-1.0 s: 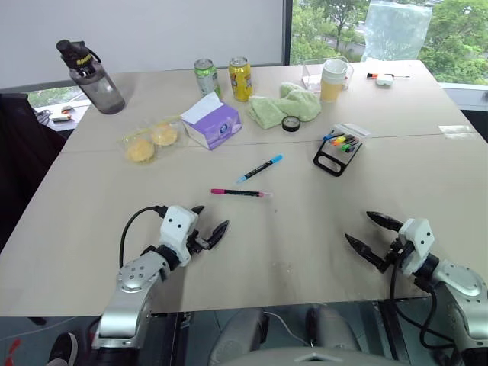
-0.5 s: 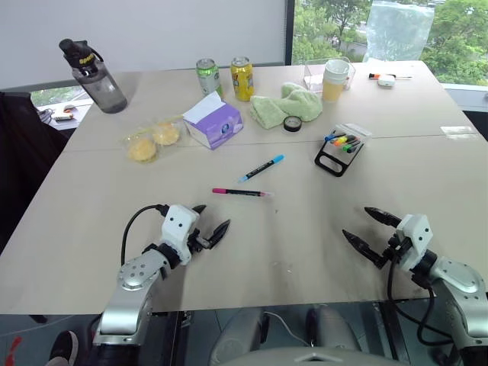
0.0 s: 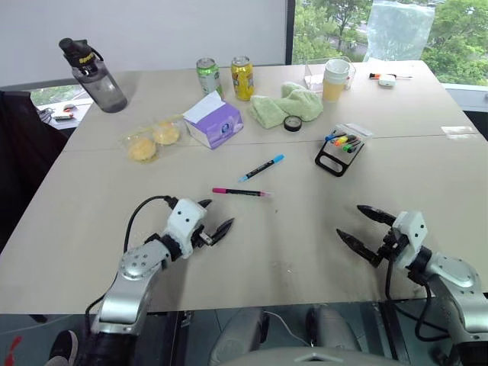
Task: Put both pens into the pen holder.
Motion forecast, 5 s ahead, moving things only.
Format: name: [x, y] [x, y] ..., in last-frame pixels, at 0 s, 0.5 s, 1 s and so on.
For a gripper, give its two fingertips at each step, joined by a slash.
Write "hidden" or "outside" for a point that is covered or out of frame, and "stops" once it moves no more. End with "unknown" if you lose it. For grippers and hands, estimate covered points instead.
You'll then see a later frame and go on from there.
black pen with pink cap: [242, 192] [238, 193] [233, 191] [236, 201] [251, 193] [277, 181] [290, 162] [308, 134] [316, 134] [318, 137] [321, 140]
black pen with blue cap: [261, 169] [256, 169] [249, 170] [249, 170] [251, 169] [248, 169] stops
left gripper: [212, 200]/[234, 218] [233, 168]/[247, 191] [225, 182]/[233, 205] [223, 202]/[226, 208] [244, 195]/[247, 201] [270, 186]/[272, 191] [267, 176]/[281, 196] [257, 160]/[275, 187] [249, 157]/[270, 182] [241, 160]/[262, 181] [232, 163]/[254, 179]
right gripper: [357, 206]/[336, 229] [333, 191]/[317, 223] [332, 191]/[316, 222] [329, 192]/[313, 224] [316, 182]/[304, 205] [279, 163]/[279, 171] [284, 146]/[286, 151] [301, 113]/[296, 122] [304, 122]/[296, 135] [306, 141]/[294, 160] [308, 160]/[292, 186]

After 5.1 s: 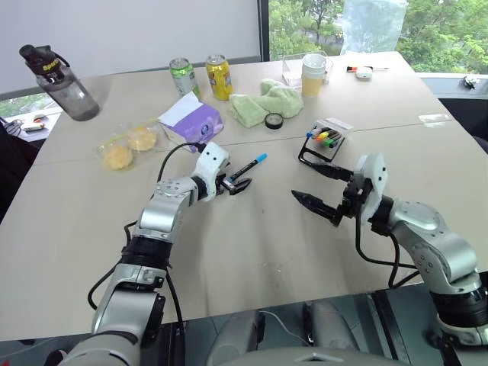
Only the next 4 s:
black pen with blue cap: [246, 169] [263, 162] [284, 154] [301, 147] [306, 136] [319, 118] [319, 126] [318, 134] [318, 139]
left gripper: [230, 163]/[252, 179] [248, 165]/[262, 175] [269, 164]/[277, 172] [286, 163]/[291, 168] [286, 164]/[293, 172] [269, 173]/[289, 194] [264, 166]/[285, 188] [260, 158]/[282, 182] [257, 154]/[279, 178]
right gripper: [309, 164]/[291, 191] [303, 161]/[290, 181] [286, 151]/[281, 162] [273, 142]/[275, 147] [285, 128]/[285, 134] [312, 94]/[300, 101] [315, 94]/[299, 111] [318, 94]/[297, 122] [323, 93]/[297, 127]

